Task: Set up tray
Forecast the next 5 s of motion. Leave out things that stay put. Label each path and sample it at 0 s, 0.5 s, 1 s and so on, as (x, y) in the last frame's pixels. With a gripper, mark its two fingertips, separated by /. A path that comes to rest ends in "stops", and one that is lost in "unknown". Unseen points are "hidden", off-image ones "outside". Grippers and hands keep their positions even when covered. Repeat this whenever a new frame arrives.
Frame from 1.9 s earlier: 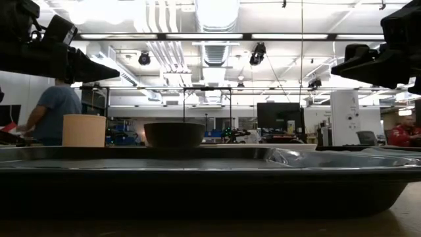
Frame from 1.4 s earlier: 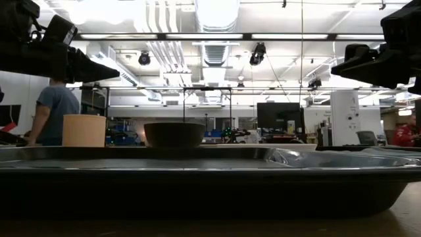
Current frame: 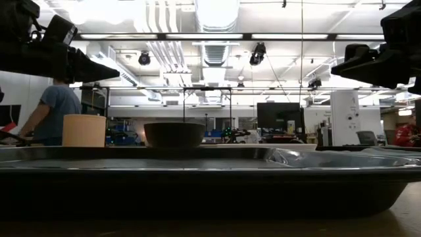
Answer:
robot's left gripper: (116, 85)/(116, 87) (116, 85)/(116, 87) (116, 84)/(116, 84) (115, 58)/(117, 56) (99, 24)/(102, 15) (108, 1)/outside (102, 3)/outside (109, 42)/(105, 40) (81, 73)/(85, 72) (74, 91)/(77, 92) (91, 102)/(94, 103)

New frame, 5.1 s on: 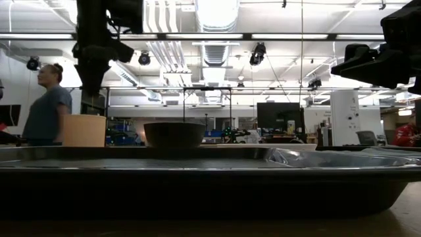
peach mug: (84, 136) (84, 136) (85, 136) (85, 136) (89, 131) (101, 111) (90, 106) (62, 117) (48, 128) (50, 131) (50, 131)
robot's left gripper: (92, 105)/(94, 106) (90, 124)/(92, 127) (81, 142)/(83, 144) (94, 135)/(94, 135) (94, 132)/(94, 132) (106, 105)/(106, 105) (94, 88)/(94, 88) (54, 106)/(54, 106) (45, 130)/(45, 130) stops

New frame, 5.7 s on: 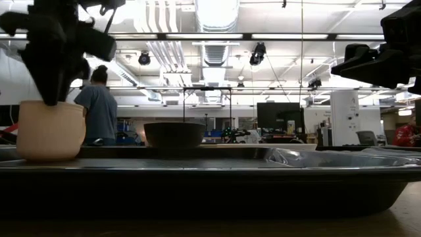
robot's left gripper: (64, 117)/(58, 115) (117, 76)/(114, 76) (110, 79)/(103, 76) (64, 112)/(52, 106) (63, 121)/(54, 117) (62, 124)/(53, 121) (97, 95)/(89, 91) (132, 80)/(128, 80) (156, 85)/(154, 87) (165, 113)/(162, 115) (175, 127)/(172, 131)

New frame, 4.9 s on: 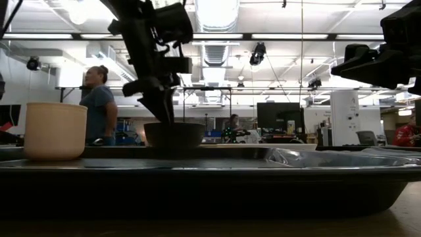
robot's left gripper: (173, 126)/(170, 130) (177, 128)/(175, 131) (178, 130)/(176, 133) (178, 134)/(176, 137) (178, 134)/(176, 137) (177, 136)/(177, 136) (177, 136)/(177, 136) (177, 136)/(177, 136) (179, 134)/(177, 137) (194, 114)/(192, 117) (207, 110)/(204, 114)

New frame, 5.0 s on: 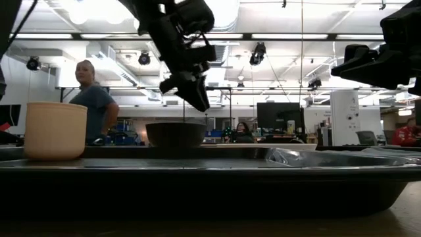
white plate: (266, 149) (266, 149) (266, 149) (266, 149) (266, 149) (266, 149) (263, 149) (260, 140) (261, 121) (261, 111) (262, 112)
robot's left gripper: (207, 110)/(204, 114) (233, 128)/(230, 132) (240, 134)/(236, 138) (244, 141)/(241, 146) (246, 142)/(243, 147) (246, 147)/(243, 153) (245, 149)/(245, 149) (242, 146)/(242, 146) (251, 114)/(251, 114) (240, 107)/(240, 107) (244, 102)/(244, 102)

